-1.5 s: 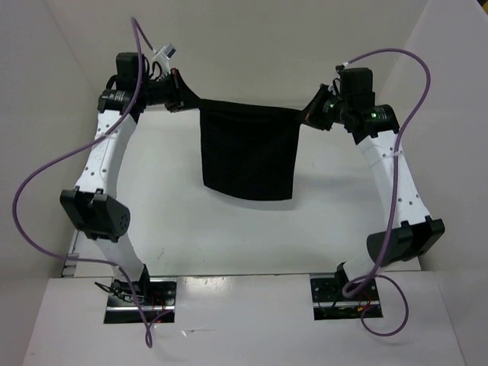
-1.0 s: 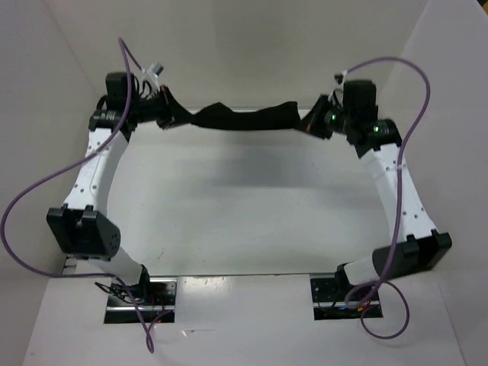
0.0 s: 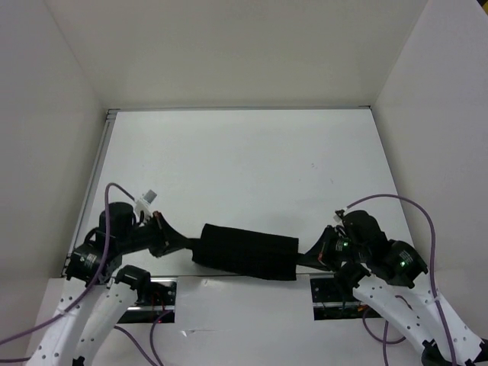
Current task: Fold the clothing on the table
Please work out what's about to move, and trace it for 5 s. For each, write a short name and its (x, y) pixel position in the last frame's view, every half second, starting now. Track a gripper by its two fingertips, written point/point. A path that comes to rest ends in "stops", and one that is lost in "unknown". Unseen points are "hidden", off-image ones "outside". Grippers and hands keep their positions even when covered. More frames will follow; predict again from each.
black cloth: (247, 252) (246, 187) (246, 121) (249, 148) (251, 198) (252, 199) (257, 188) (259, 181) (261, 175) (262, 173) (264, 172)
robot's left gripper: (192, 241)/(192, 241) (198, 182)/(198, 182) (196, 85)/(196, 85) (205, 167)/(205, 167) (210, 217)/(210, 217) (206, 210)/(206, 210) (216, 190)/(216, 190) (218, 171)/(218, 171) (218, 163)/(218, 163) (224, 147)/(224, 147) (231, 144)/(234, 143)
robot's right gripper: (299, 261)/(299, 261) (284, 208)/(284, 208) (292, 100)/(292, 100) (276, 189)/(276, 189) (261, 243)/(261, 243) (276, 235)/(276, 235) (293, 210)/(293, 210) (292, 201)/(292, 201) (294, 193)/(294, 193) (296, 194)/(296, 194) (298, 185)/(299, 186)

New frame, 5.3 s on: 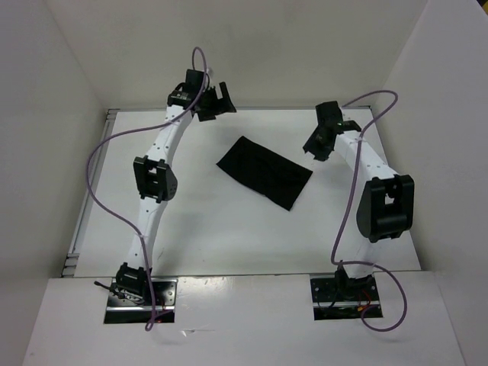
black cloth: (265, 172) (265, 172) (265, 172) (261, 174) (255, 180) stops
robot's left gripper: (218, 117)/(236, 111) (215, 147)/(227, 145) (230, 151)/(230, 151) (227, 172)/(227, 172) (211, 170)/(225, 168) (218, 164)/(227, 164) (226, 165)/(232, 165) (223, 164)/(230, 164) (224, 166)/(229, 166) (230, 168)/(230, 168) (230, 169)/(230, 169)
robot's right gripper: (307, 152)/(314, 157) (296, 179)/(305, 187) (291, 196)/(291, 196) (289, 194)/(289, 194) (293, 189)/(293, 189) (295, 187)/(295, 187) (300, 186)/(300, 186) (301, 187)/(301, 187) (302, 187)/(302, 187) (301, 166)/(301, 166) (293, 157)/(293, 157)

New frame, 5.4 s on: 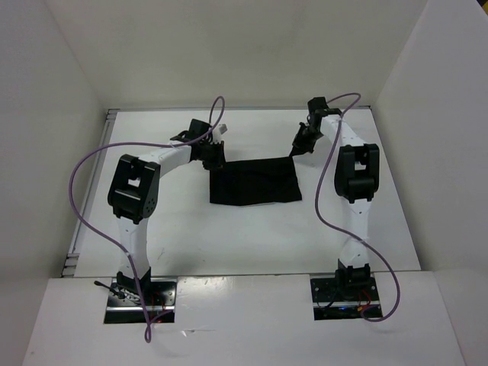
robot's left gripper: (229, 171)/(229, 171) (225, 169)/(225, 169) (216, 165)/(216, 165) (196, 160)/(213, 157) (224, 153)/(224, 153) (225, 179)/(225, 179) (224, 184)/(224, 184) (237, 169)/(237, 169) (239, 173)/(239, 173) (243, 177)/(243, 177) (250, 184)/(250, 184)
robot's right gripper: (290, 155)/(290, 155) (291, 160)/(291, 160) (291, 160)/(291, 160) (293, 156)/(294, 157) (264, 169)/(264, 169) (261, 170)/(261, 170) (271, 159)/(272, 160) (298, 161)/(306, 168) (293, 179)/(302, 187) (286, 185)/(286, 185) (286, 185)/(286, 185)

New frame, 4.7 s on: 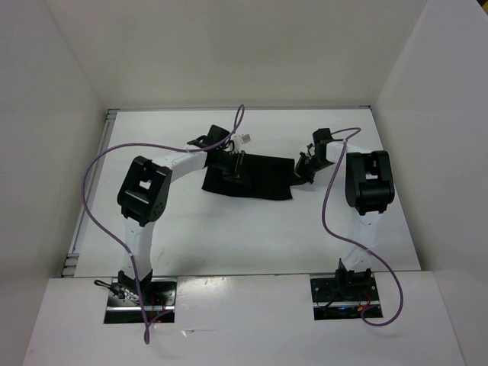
black cloth: (250, 176) (250, 176) (249, 176) (247, 175) (247, 175) (241, 175) (237, 175) (233, 176) (226, 179) stops
robot's left gripper: (251, 184)/(251, 184) (247, 187)/(247, 187) (249, 190)/(249, 190) (253, 192)/(253, 192) (207, 159)/(209, 159) (210, 179)/(211, 178) (215, 180)/(215, 180) (214, 181)/(215, 180) (190, 152)/(192, 152) (203, 147)/(205, 146) (216, 181)/(216, 181)
robot's right gripper: (286, 185)/(286, 185) (286, 185)/(286, 185) (285, 176)/(285, 176) (271, 165)/(271, 165) (271, 163)/(271, 163) (255, 159)/(255, 159) (230, 165)/(230, 165) (218, 169)/(220, 171) (217, 155)/(223, 161) (218, 152)/(223, 157) (262, 162)/(262, 162)

